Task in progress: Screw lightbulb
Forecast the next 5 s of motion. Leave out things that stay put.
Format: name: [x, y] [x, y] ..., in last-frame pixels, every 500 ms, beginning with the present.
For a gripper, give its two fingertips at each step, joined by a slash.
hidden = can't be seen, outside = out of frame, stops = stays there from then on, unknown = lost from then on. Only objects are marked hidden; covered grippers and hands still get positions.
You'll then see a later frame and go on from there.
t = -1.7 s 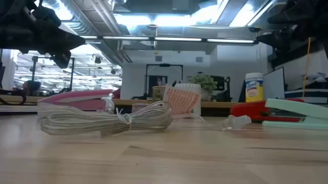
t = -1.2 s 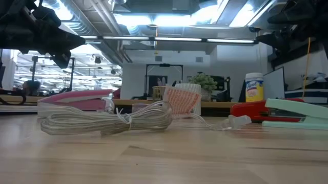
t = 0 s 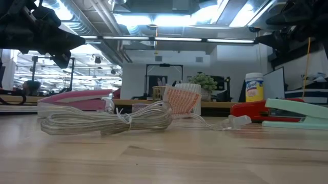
robot's left gripper: [84, 47]/[84, 47] [84, 47]/[84, 47] [84, 47]/[84, 47] [84, 47]/[84, 47] [85, 43]/[84, 43] outside outside outside outside outside outside
robot's right gripper: [264, 24]/[255, 41] [243, 30]/[240, 45] [234, 52]/[234, 65] [233, 54]/[234, 68] [231, 48]/[231, 63] [229, 36]/[228, 52] stops

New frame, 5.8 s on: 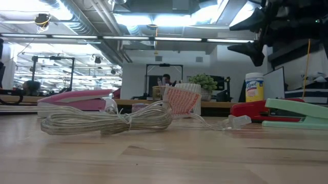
robot's right gripper: [228, 30]/[227, 48] [225, 23]/[225, 41] [225, 24]/[226, 41] [225, 24]/[226, 41] [223, 27]/[224, 45] [220, 29]/[221, 48] [224, 14]/[223, 35] [218, 17]/[219, 38] [206, 20]/[208, 41] outside/[196, 9] outside/[195, 7]

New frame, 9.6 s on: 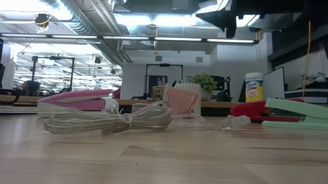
robot's right gripper: outside/[195, 17] [200, 39]/[202, 51] [204, 51]/[207, 61] stops

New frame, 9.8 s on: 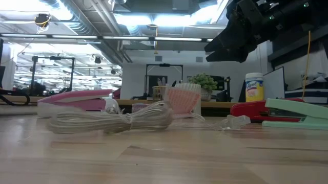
silver metal lamp base: hidden hidden [59, 46] [110, 53] [145, 65] [163, 74] stops
bundled clear power cord with plug: [126, 117] [174, 114] [200, 110] [203, 112] [223, 114] stops
robot's left gripper: outside outside outside outside outside outside outside outside outside outside [116, 4]/[121, 1]

